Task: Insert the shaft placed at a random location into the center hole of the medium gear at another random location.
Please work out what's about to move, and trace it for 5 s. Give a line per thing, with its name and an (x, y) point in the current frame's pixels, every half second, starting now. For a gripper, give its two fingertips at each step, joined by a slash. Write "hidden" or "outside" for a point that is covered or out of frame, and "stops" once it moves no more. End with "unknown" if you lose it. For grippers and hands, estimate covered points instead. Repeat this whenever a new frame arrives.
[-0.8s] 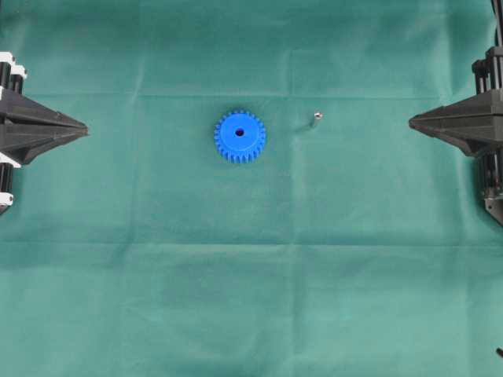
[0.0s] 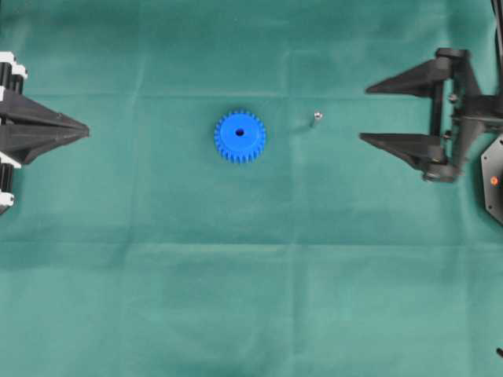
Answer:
small metal shaft: (317, 119) (317, 119) (317, 119) (316, 119) (315, 117) (312, 111) (282, 115) (248, 121) (238, 124) (238, 128) (238, 129)
robot's right gripper: (357, 138)/(362, 82) (319, 135)/(327, 94) (310, 136)/(320, 99) (309, 118)/(311, 112) (310, 113)/(311, 107) (308, 106)/(310, 99) (278, 113)/(279, 107) (233, 120)/(234, 113) (230, 120)/(232, 113) (229, 126)/(230, 119) (230, 129)/(231, 123)

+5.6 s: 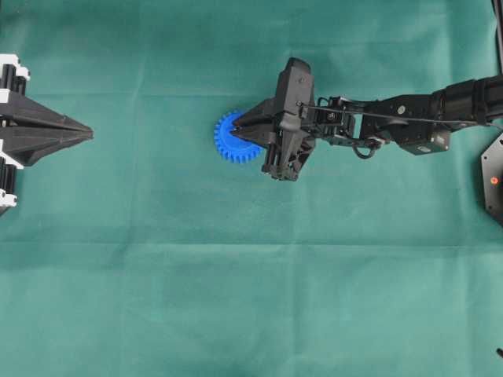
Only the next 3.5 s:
robot's right gripper: (229, 131)/(230, 125) (229, 138)/(232, 119) (225, 141)/(233, 100) (236, 137)/(244, 95) (290, 140)/(297, 96) (330, 138)/(337, 93) stops

